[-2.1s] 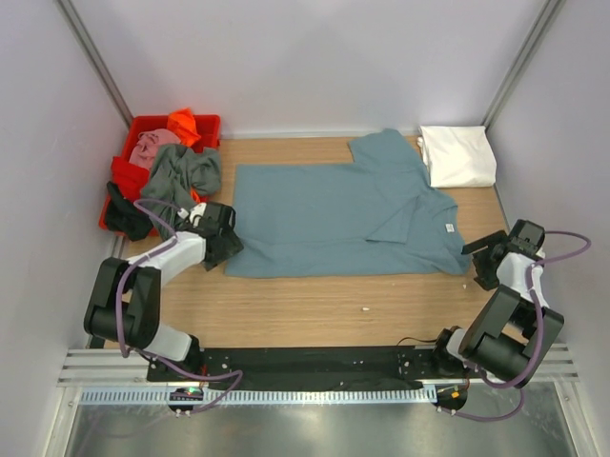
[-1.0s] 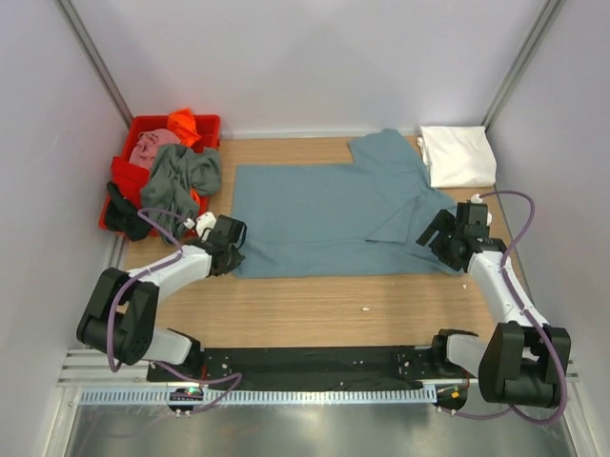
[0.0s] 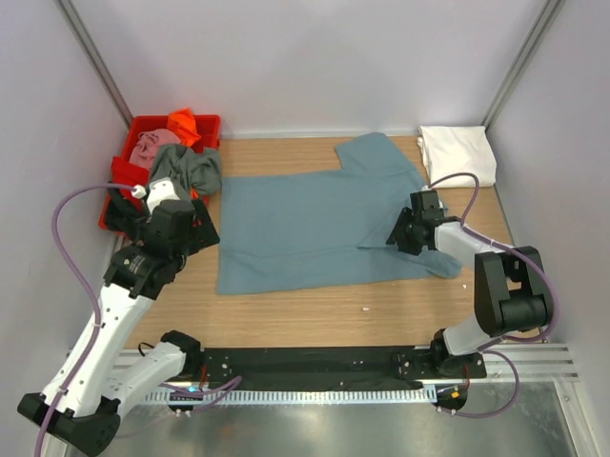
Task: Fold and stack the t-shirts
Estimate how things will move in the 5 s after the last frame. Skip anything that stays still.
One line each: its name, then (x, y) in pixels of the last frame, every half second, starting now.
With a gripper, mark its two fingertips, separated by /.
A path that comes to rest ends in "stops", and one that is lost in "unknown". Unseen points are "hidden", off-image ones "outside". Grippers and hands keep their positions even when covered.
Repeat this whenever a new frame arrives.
blue-grey t-shirt: (338, 224) (338, 224) (338, 224) (338, 224) (338, 224) (338, 224) (338, 224) (339, 223) (337, 227) (334, 235) (334, 235)
robot's left gripper: (172, 241)/(209, 228) (162, 248)/(200, 236) (163, 250)/(201, 238) (163, 257)/(201, 245) (159, 258)/(196, 243) (158, 257)/(195, 242) (157, 257)/(193, 242) (157, 257)/(193, 242) (176, 235)/(210, 220) (209, 206)/(237, 191) (228, 178)/(253, 166)
robot's right gripper: (388, 242)/(400, 248) (391, 239)/(392, 239) (357, 200)/(375, 208) (362, 127)/(383, 135) (382, 134)/(404, 142) (375, 134)/(393, 140) (372, 141)/(372, 141) (396, 133)/(396, 133) (416, 172)/(417, 172) (431, 200)/(460, 215) (411, 210)/(438, 225)

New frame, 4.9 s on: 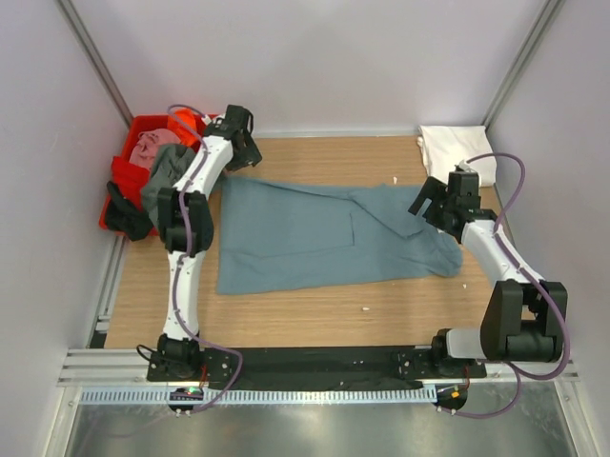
robot's left gripper: (226, 178)/(252, 165) (237, 185)/(246, 181) (239, 186)/(240, 186) (239, 188)/(239, 188) (237, 187)/(238, 187) (237, 189)/(238, 189) (239, 190)/(239, 190) (238, 190)/(239, 190) stops
robot's right gripper: (412, 208)/(438, 223) (409, 214)/(435, 229) (406, 221)/(423, 231) (413, 221)/(414, 222) (424, 197)/(425, 198) (416, 200)/(425, 205) (413, 209)/(428, 216) (420, 210)/(422, 211) (423, 183)/(427, 185) (419, 190)/(427, 193) (412, 206)/(421, 210)

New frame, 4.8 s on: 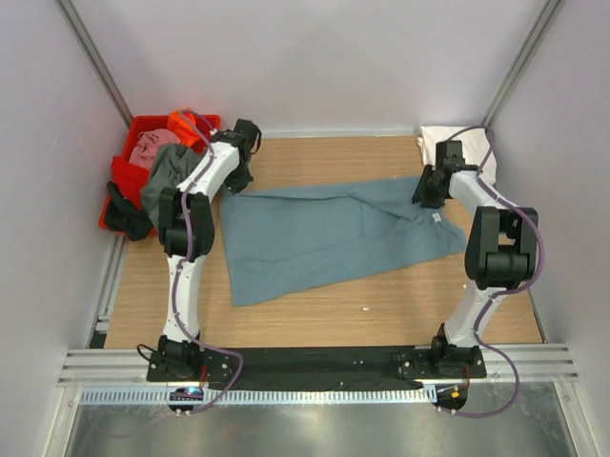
blue-grey t-shirt: (335, 236) (335, 236) (335, 236) (335, 236) (335, 236) (336, 235) (339, 234) (343, 238) (346, 243) stops
robot's left gripper: (234, 193)/(235, 193) (235, 193)/(235, 193) (235, 194)/(236, 194) (235, 194)/(235, 194) (235, 194)/(235, 194) (234, 193)/(234, 193) (236, 198)/(236, 198) (241, 217)/(242, 217) (230, 258)/(248, 258) (234, 235)/(256, 233) (248, 253)/(263, 252)
robot's right gripper: (414, 201)/(422, 205) (412, 209)/(422, 213) (412, 208)/(422, 213) (411, 208)/(421, 213) (408, 212)/(417, 216) (415, 190)/(415, 190) (433, 147)/(433, 147) (436, 168)/(436, 168) (442, 197)/(442, 197) (439, 201)/(459, 212) (406, 227)/(423, 239)

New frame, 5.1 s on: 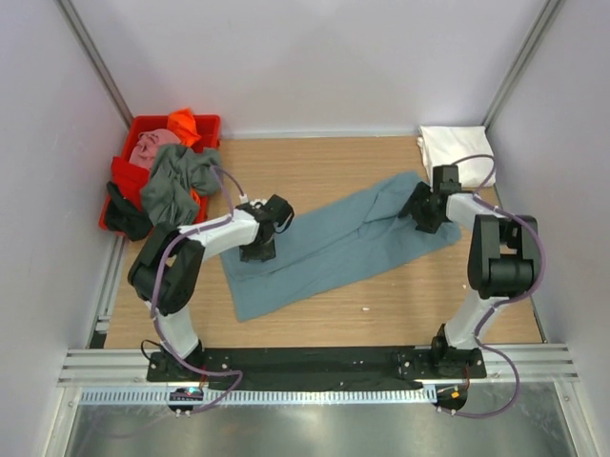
blue-grey t-shirt: (341, 246) (340, 242) (353, 236) (353, 236) (353, 236) (351, 235) (349, 234) (347, 234) (346, 234) stops
robot's left gripper: (249, 261)/(263, 260) (323, 326)/(344, 329) (302, 279)/(336, 283) (282, 207)/(303, 205) (294, 177)/(306, 173) (293, 168)/(293, 168) (271, 161)/(289, 150) (261, 206)/(283, 198) (291, 318)/(314, 319) (312, 329)/(329, 328) (317, 321)/(317, 320)
robot's right gripper: (400, 216)/(416, 227) (345, 155)/(361, 163) (356, 154)/(379, 163) (374, 187)/(397, 195) (366, 171)/(384, 177) (358, 170)/(360, 171) (343, 169)/(348, 172) (400, 180)/(425, 191) (400, 236)/(427, 248) (400, 231)/(427, 243) (392, 248)/(418, 260)

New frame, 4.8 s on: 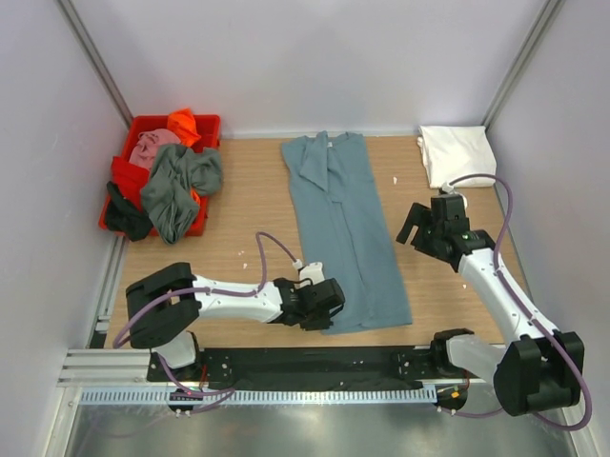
blue-grey t-shirt: (346, 234) (332, 239) (323, 242) (323, 242) (327, 240) (328, 217) (328, 204) stops
robot's left gripper: (326, 324)/(326, 323) (287, 318)/(288, 317) (276, 327)/(276, 327) (277, 326)/(278, 326) (291, 324)/(292, 324) (295, 273)/(295, 273) (291, 219)/(291, 219) (288, 207)/(289, 207) (280, 194)/(300, 191) (262, 203)/(285, 199) (294, 199)/(311, 197)
robot's right gripper: (399, 237)/(426, 249) (358, 298)/(385, 303) (364, 333)/(384, 338) (351, 339)/(362, 341) (371, 333)/(372, 333) (365, 264)/(365, 264) (367, 215)/(367, 215) (364, 205)/(364, 205) (352, 193)/(375, 197) (367, 196)/(392, 202) (338, 198)/(354, 202)

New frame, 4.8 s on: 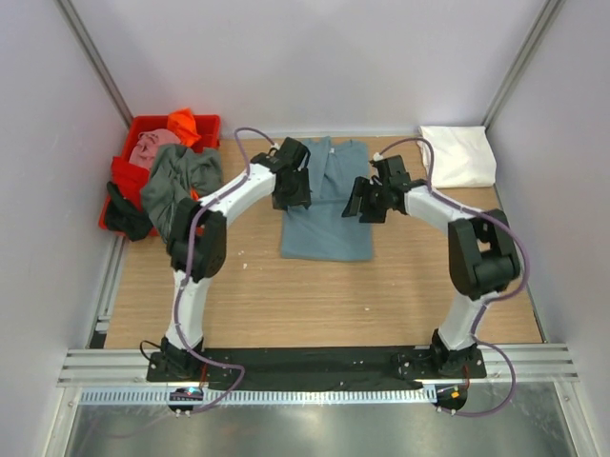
blue-grey t-shirt: (327, 200) (327, 200) (327, 200) (327, 200) (327, 200) (327, 200) (327, 200) (325, 210) (320, 224) (315, 222) (310, 211)
robot's left gripper: (289, 209)/(306, 206) (281, 182)/(300, 179) (269, 227)/(292, 222) (271, 255)/(292, 248) (269, 261)/(289, 254) (273, 257)/(289, 250) (284, 249)/(287, 248) (285, 257)/(285, 257) (279, 270)/(279, 270) (269, 227)/(269, 227) (261, 188)/(263, 187)
robot's right gripper: (344, 214)/(361, 219) (350, 174)/(369, 179) (361, 223)/(383, 230) (361, 252)/(373, 257) (359, 249)/(376, 257) (364, 254)/(380, 261) (366, 255)/(370, 257) (370, 262)/(370, 263) (380, 270)/(380, 270) (371, 220)/(371, 221) (351, 174)/(351, 175)

